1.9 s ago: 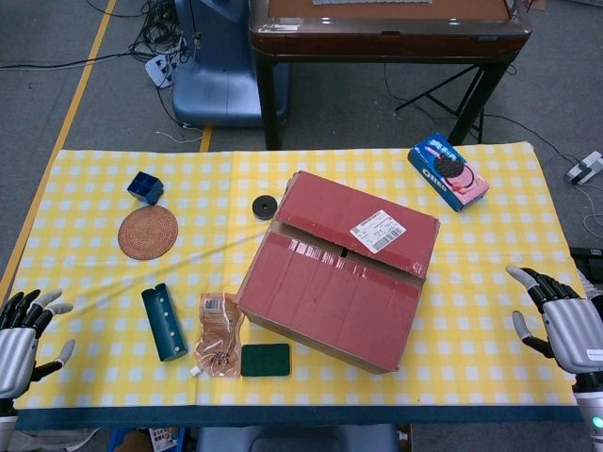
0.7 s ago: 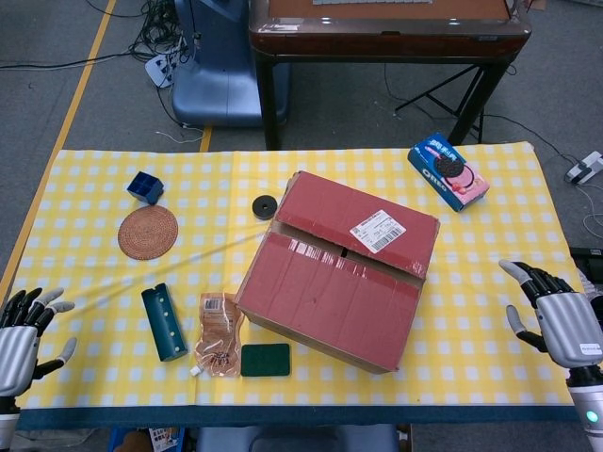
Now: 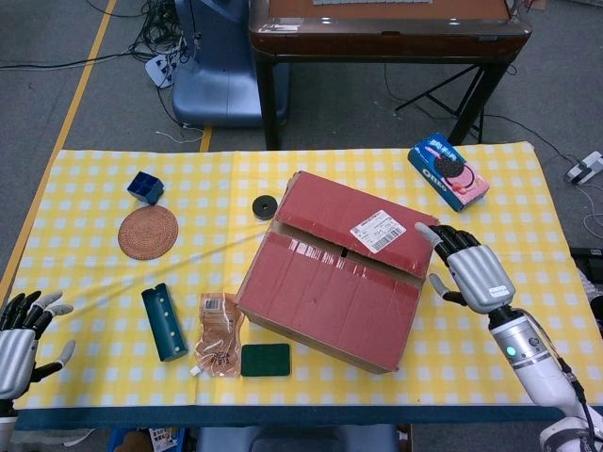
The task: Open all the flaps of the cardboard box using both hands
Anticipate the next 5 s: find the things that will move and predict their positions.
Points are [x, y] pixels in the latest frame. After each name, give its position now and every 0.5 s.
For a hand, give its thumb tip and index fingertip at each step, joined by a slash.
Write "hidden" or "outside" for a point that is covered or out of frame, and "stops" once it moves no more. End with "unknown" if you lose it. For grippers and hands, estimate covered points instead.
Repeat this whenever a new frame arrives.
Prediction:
right robot hand: [432, 276]/[416, 225] [412, 280]/[396, 221] [411, 284]/[396, 226] [408, 268]/[395, 205] [415, 226]/[414, 159] [436, 197]/[445, 129] [463, 184]/[481, 115] [460, 202]/[470, 140] [457, 252]/[434, 214] [428, 278]/[398, 259] [411, 285]/[384, 271]

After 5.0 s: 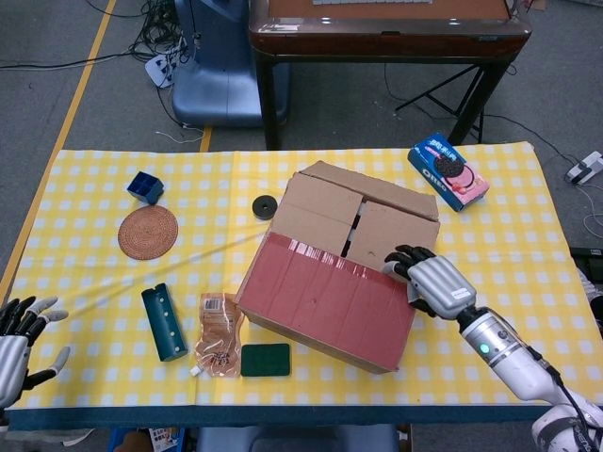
left robot hand: [67, 348]/[67, 315] [69, 347]/[69, 314] [71, 346]/[71, 312] [67, 346]/[67, 312] [66, 346]/[66, 312] [65, 346]/[64, 312] [69, 340]/[69, 305] [133, 328]/[141, 294] [223, 323]/[240, 299] [292, 339]/[313, 320] [318, 333]/[336, 314]
right robot hand: [411, 285]/[383, 271] [418, 287]/[385, 273] [425, 293]/[379, 284] [428, 320]/[375, 315] [430, 334]/[376, 335] [426, 345]/[373, 350] [439, 328]/[386, 330] [475, 307]/[422, 297] [506, 294]/[452, 276] [508, 296]/[455, 278] [509, 297]/[456, 278]

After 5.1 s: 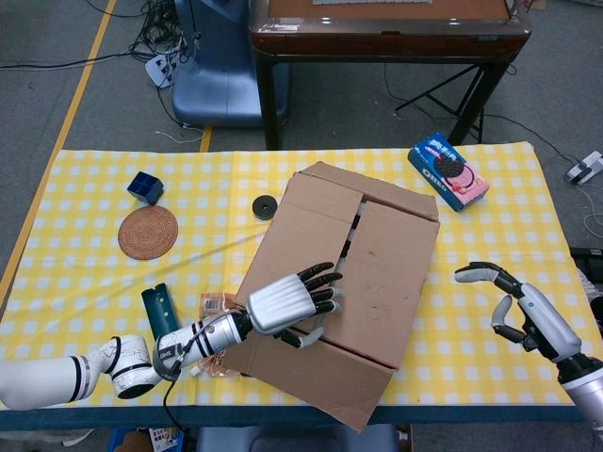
left robot hand: [321, 329]/[339, 311] [323, 330]/[334, 312] [319, 326]/[330, 308] [318, 323]/[328, 305] [307, 309]/[326, 284] [285, 287]/[291, 266] [258, 270]/[264, 248] [246, 253]/[249, 232] [222, 231]/[221, 211] [195, 224]/[193, 206] [169, 242]/[167, 224]
right robot hand: [510, 298]/[456, 278] [514, 299]/[461, 278] [517, 299]/[464, 279] [518, 300]/[464, 279] [517, 299]/[463, 277] [516, 299]/[462, 276] [511, 298]/[456, 276] [513, 298]/[459, 276] [513, 298]/[458, 276] [476, 285]/[426, 267] [400, 262]/[368, 251]

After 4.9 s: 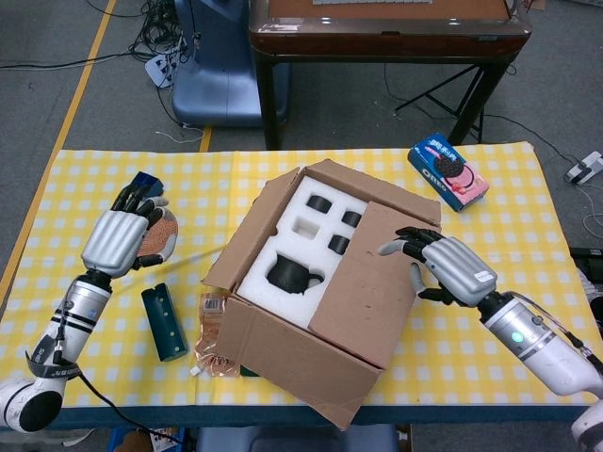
left robot hand: [174, 235]/[172, 218] [148, 270]/[147, 250] [146, 281]/[146, 262] [143, 281]/[142, 260] [143, 280]/[141, 259] [144, 278]/[142, 258] [145, 275]/[143, 254] [144, 271]/[143, 249] [142, 268]/[141, 247] stops
right robot hand: [414, 265]/[380, 252] [346, 250]/[321, 245] [335, 260]/[312, 254] [343, 265]/[326, 262] [350, 266]/[334, 265] [352, 264]/[335, 263] [360, 257]/[339, 256] [375, 249]/[351, 250] [401, 247]/[372, 249] [438, 255]/[406, 255] [479, 267]/[446, 267]

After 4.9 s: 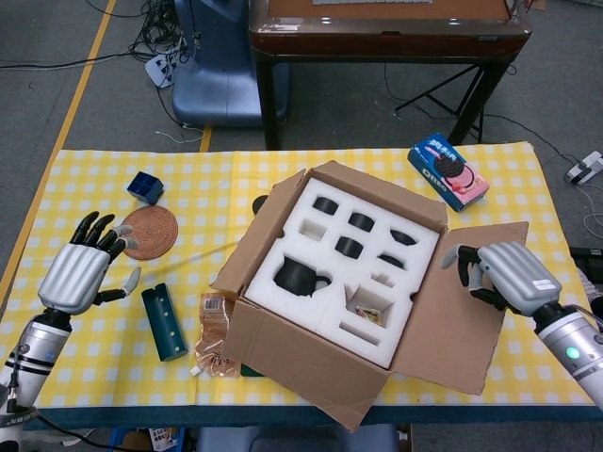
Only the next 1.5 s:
left robot hand: [139, 268]/[137, 246] [137, 271]/[135, 249] [109, 276]/[107, 256] [80, 297]/[75, 277]
right robot hand: [475, 266]/[443, 266] [494, 273]/[460, 268] [507, 288]/[484, 263] [514, 297]/[494, 266]

